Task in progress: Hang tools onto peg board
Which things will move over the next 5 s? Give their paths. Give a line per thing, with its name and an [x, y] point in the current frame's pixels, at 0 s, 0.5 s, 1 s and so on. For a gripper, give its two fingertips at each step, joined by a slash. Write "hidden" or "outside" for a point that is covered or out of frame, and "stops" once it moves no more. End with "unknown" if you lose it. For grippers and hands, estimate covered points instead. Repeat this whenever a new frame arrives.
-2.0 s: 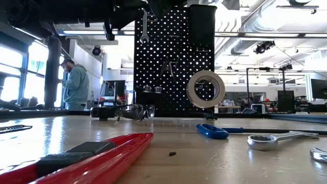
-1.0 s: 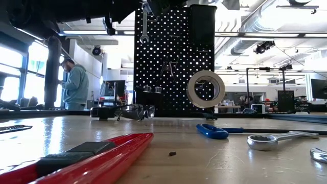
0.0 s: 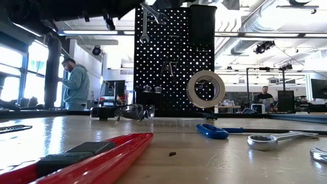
silver combination wrench: [147, 8] [149, 11] [148, 13] [145, 17] [142, 21] [143, 18] [144, 20] [146, 17] [153, 13] [159, 13] [161, 15]
robot's left gripper: outside [148, 0]/outside outside [145, 3]/[145, 3] [142, 6]/[142, 6] [143, 1]/[143, 0] [144, 5]/[143, 4] [138, 3]/outside [127, 3]/outside [127, 9]/[125, 4] [127, 10]/[125, 6]
robot's right gripper: [155, 10]/[160, 8] [155, 10]/[158, 14] [139, 16]/[142, 20] [143, 27]/[143, 27] [150, 25]/[152, 30] [135, 27]/[138, 31] [138, 35]/[139, 36] [141, 37]/[141, 37] [154, 24]/[154, 24] [158, 30]/[158, 30] [160, 34]/[161, 34]

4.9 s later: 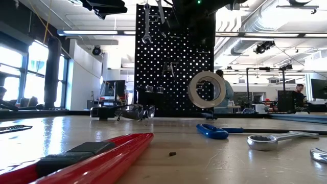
silver combination wrench: [161, 15] [160, 13] [152, 2] [154, 1] [156, 0] [158, 0] [157, 0] [158, 0] [159, 1] [161, 8] [160, 13]
robot's left gripper: [127, 10]/[125, 5] [127, 11]/[124, 7] [146, 7]/[144, 1] outside outside outside outside outside outside [165, 16]/[165, 16] [163, 22]/[163, 22]
robot's right gripper: [160, 34]/[161, 34] [160, 31]/[160, 31] [153, 12]/[154, 12] [157, 6]/[157, 6] [156, 3]/[156, 4] [156, 5]/[157, 6] [155, 2]/[155, 2] [155, 2]/[155, 2] [157, 6]/[158, 8] [165, 20]/[167, 25] [167, 15]/[169, 20]

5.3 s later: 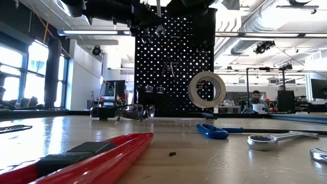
silver combination wrench: [159, 16] [161, 17] [163, 18] [164, 20] [163, 21] [161, 22] stops
robot's left gripper: [163, 22]/[163, 22] [163, 23]/[163, 23] [169, 27]/[169, 27] [168, 26]/[168, 26] [166, 29]/[166, 29] [164, 31]/[166, 29] [161, 32]/[165, 27] [151, 26]/[154, 21] [137, 43]/[137, 38] [120, 67]/[115, 61] [111, 99]/[102, 94]
robot's right gripper: [167, 14]/[169, 20] [166, 14]/[168, 19] [166, 13]/[168, 18] [168, 16]/[169, 20] [168, 13]/[169, 19] [168, 13]/[169, 19] [173, 20]/[174, 25] [177, 26]/[177, 29] [190, 42]/[187, 48] [217, 79]/[206, 83] [243, 122]/[223, 123]

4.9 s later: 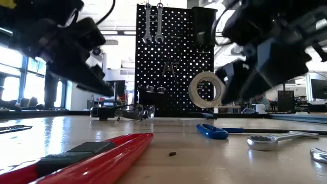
blue-handled scissors: [255, 131] [251, 131] [213, 127] [213, 127] [213, 127] [214, 127] [210, 127] [201, 126] [195, 126] [192, 125] [188, 123]
large silver wrench: [281, 140] [282, 140] [273, 139] stops
safety glasses: [132, 112] [132, 112] [132, 112] [132, 112] [132, 112] [132, 112] [132, 112] [128, 112] [125, 112] stops
robot's left gripper: [111, 95]/[103, 89] [125, 103]/[117, 99] [150, 103]/[145, 102] [155, 103]/[152, 102] [175, 117]/[172, 120] [171, 134]/[168, 137] [167, 122]/[165, 124] [150, 124]/[150, 120] [152, 119]/[152, 114] [146, 125]/[144, 120] [149, 122]/[146, 119]
robot's right gripper: [238, 107]/[221, 111] [217, 153]/[198, 145] [167, 129]/[159, 123] [187, 129]/[178, 126] [206, 127]/[200, 123] [212, 141]/[211, 138] [206, 148]/[206, 148] [197, 142]/[197, 142] [186, 131]/[186, 131] [183, 127]/[183, 127] [181, 124]/[181, 124]

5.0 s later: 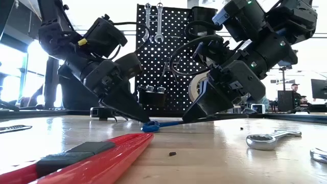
blue-handled scissors: [188, 123] [188, 122] [187, 122] [187, 122] [186, 121] [185, 120] [183, 120] [183, 115] [188, 107] [190, 103] [192, 99]
robot's left gripper: [149, 122]/[146, 119] [162, 111]/[160, 110] [166, 106]/[164, 106] [174, 110]/[175, 111] [174, 126]/[174, 127] [183, 129]/[184, 130] [179, 132]/[179, 132] [174, 119]/[174, 120] [185, 108]/[185, 108] [184, 109]/[184, 109] [187, 105]/[187, 105]
robot's right gripper: [181, 124]/[181, 124] [181, 124]/[181, 124] [181, 123]/[181, 123] [180, 123]/[180, 123] [178, 121]/[178, 121] [178, 120]/[178, 120] [188, 116]/[187, 116] [206, 114]/[203, 114] [209, 120]/[206, 119] [208, 117]/[206, 117] [208, 116]/[206, 117]

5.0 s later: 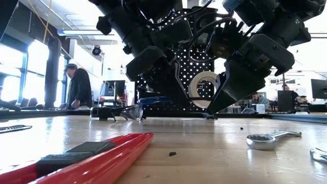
blue-handled scissors: [192, 99] [192, 99] [192, 99] [193, 98] [193, 98] [194, 97] [195, 95] [190, 100] [189, 101] [177, 81] [176, 41]
robot's left gripper: [187, 105]/[187, 105] [186, 105]/[186, 105] [187, 105]/[187, 105] [188, 104]/[188, 105] [188, 105]/[188, 105] [190, 102]/[190, 102] [190, 101]/[190, 101] [181, 106]/[181, 107] [182, 106]/[181, 106] [174, 72]/[171, 72] outside
robot's right gripper: [208, 116]/[206, 117] [208, 116]/[206, 117] [208, 116]/[206, 117] [200, 107]/[198, 109] [197, 104]/[197, 108] [207, 115]/[206, 118] [210, 120]/[210, 120] [207, 116]/[206, 117] [207, 118]/[207, 118] [194, 106]/[194, 106] [169, 60]/[169, 60]

